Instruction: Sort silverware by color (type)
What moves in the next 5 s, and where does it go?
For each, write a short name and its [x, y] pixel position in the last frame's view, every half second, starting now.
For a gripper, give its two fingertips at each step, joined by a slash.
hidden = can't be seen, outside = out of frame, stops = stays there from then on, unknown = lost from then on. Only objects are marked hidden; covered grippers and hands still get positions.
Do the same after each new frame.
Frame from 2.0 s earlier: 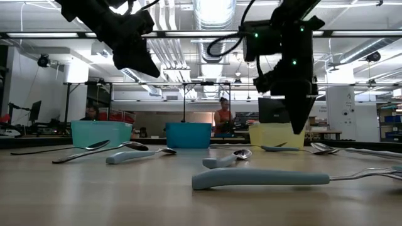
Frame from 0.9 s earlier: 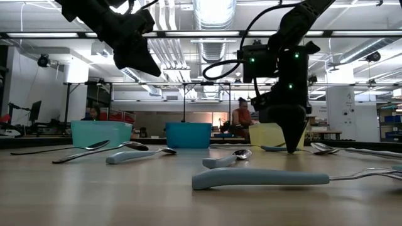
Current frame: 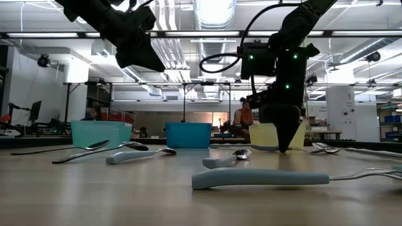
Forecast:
spoon with gray-blue handle: [286, 149] [251, 124] [223, 91] [212, 77] [211, 76] [213, 77] [215, 77] [208, 72] [193, 59] [185, 25] [193, 17]
robot's left gripper: [163, 70]/[164, 69] [166, 69]/[167, 67] [168, 73]/[169, 66] [177, 65]/[179, 58] [197, 74]/[201, 68] [201, 68]/[202, 66] [202, 65]/[203, 64] [201, 61]/[202, 60] [177, 45]/[178, 44] [167, 12]/[167, 11] [175, 10]/[175, 9]
robot's right gripper: [282, 151]/[282, 151] [245, 124]/[245, 124] [221, 89]/[221, 89] [207, 76]/[207, 75] [210, 77]/[210, 77] [211, 78]/[211, 78] [211, 79]/[211, 77] [207, 74]/[209, 70] [224, 43]/[226, 43] [225, 26]/[229, 33] [221, 26]/[225, 35]

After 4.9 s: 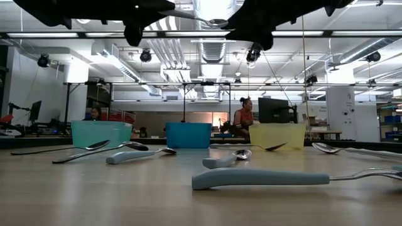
spoon with gray-blue handle: [193, 18] [192, 17] [193, 19] [193, 19] [194, 20] [201, 33] [207, 53] [197, 70] [188, 74] [185, 73] [183, 72]
robot's left gripper: [174, 10]/[174, 9] [173, 9]/[173, 7] [173, 11]/[173, 9] [174, 11]/[174, 9] [175, 10]/[175, 9] [175, 19]/[176, 15] [174, 30]/[176, 23] [184, 51]/[187, 46] [194, 71]/[200, 71] [196, 72]/[198, 72] [198, 71]/[198, 71]
robot's right gripper: [221, 28]/[224, 36] [235, 14]/[237, 23] [217, 26]/[220, 34] [214, 22]/[217, 29] [212, 25]/[213, 26] [219, 30]/[219, 31] [232, 56]/[232, 56] [214, 62]/[214, 62] [205, 62]/[206, 62] stops

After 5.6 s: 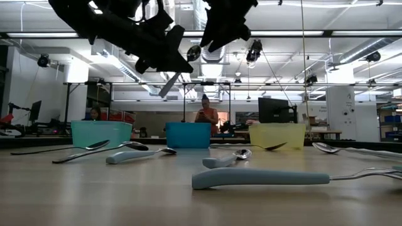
spoon with gray-blue handle: [180, 71] [155, 85] [130, 100] [106, 114] [107, 122] [106, 124] [107, 125] [107, 125] [107, 125] hidden hidden
robot's left gripper: [190, 70]/[190, 70] [146, 75]/[146, 75] [113, 107]/[113, 107] [111, 120]/[111, 120] [112, 129]/[112, 129] [111, 133]/[112, 133] [111, 133]/[112, 133] [111, 133]/[112, 133] [111, 133]/[112, 133] [109, 133]/[114, 134] [114, 115]/[120, 115]
robot's right gripper: [204, 46]/[210, 51] [218, 50]/[223, 54] [228, 69]/[232, 71] [231, 75]/[236, 75] [234, 80]/[239, 79] stops

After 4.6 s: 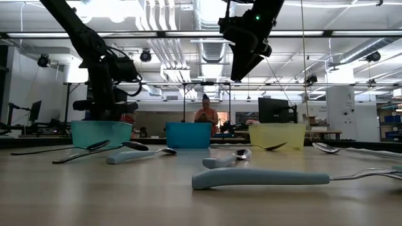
all-metal spoon: [64, 148] [64, 148] [64, 148] [64, 148] [64, 148] [64, 148] [64, 148] [64, 149] [70, 145] [105, 108] [141, 83]
robot's left gripper: [109, 133]/[114, 133] [118, 109]/[124, 108] [134, 82]/[137, 78] [91, 94]/[92, 90] [73, 124]/[71, 122] [78, 138]/[78, 138] [74, 150]/[75, 150] [74, 152]/[75, 153] [74, 152]/[74, 152] [119, 105]/[119, 105] [151, 77]/[151, 77]
robot's right gripper: [234, 79]/[239, 79] [235, 78]/[240, 79] [235, 71]/[239, 74] [260, 68]/[260, 73] [261, 70]/[260, 73] [258, 70]/[258, 72] [256, 70]/[256, 73] [254, 70]/[255, 72] [254, 70]/[254, 73] [223, 73]/[226, 77] [181, 42]/[189, 53]

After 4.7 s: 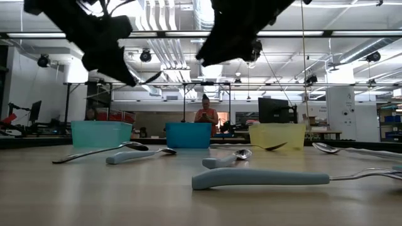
all-metal spoon: [126, 85] [151, 82] [160, 77] [167, 72] [172, 69] [178, 70] [199, 71] [212, 63] [213, 62] [213, 60] [213, 57]
robot's left gripper: [135, 84]/[135, 84] [160, 81]/[160, 81] [166, 78]/[166, 78] [176, 69]/[176, 69] [184, 60]/[184, 60] [183, 60]/[183, 60] [185, 54]/[187, 52] [195, 48]/[197, 41] [203, 71]/[207, 64] [215, 80]/[218, 76] [215, 77]/[215, 77]
robot's right gripper: [197, 58]/[202, 64] [183, 48]/[191, 58] [185, 54]/[194, 63] [186, 55]/[195, 64] [187, 54]/[192, 60] [189, 56]/[189, 56] [202, 58]/[202, 58] [210, 44]/[210, 44] [209, 40]/[209, 40] stops

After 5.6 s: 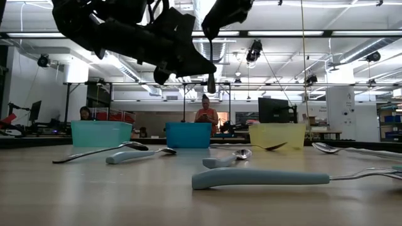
all-metal spoon: [211, 53] [206, 44] [200, 36] [197, 35] [196, 35] [195, 36] [198, 34] [208, 36] [227, 58] [249, 91] [271, 124]
robot's left gripper: [214, 69]/[214, 69] [209, 67]/[209, 67] [204, 50]/[204, 50] [201, 50]/[201, 50] [200, 49]/[200, 49] [200, 50]/[200, 50] [198, 47]/[202, 45] [180, 33]/[185, 31] [159, 33]/[163, 32] [153, 10]/[157, 7] [150, 7]/[154, 4]
robot's right gripper: [205, 26]/[207, 30] outside/[212, 4] [211, 8]/[216, 15] [193, 28]/[202, 32] [190, 31]/[193, 32] [192, 32]/[193, 32] [195, 30]/[195, 30] [208, 31]/[208, 31] [230, 59]/[230, 60] [270, 99]/[271, 99] [275, 119]/[275, 119]

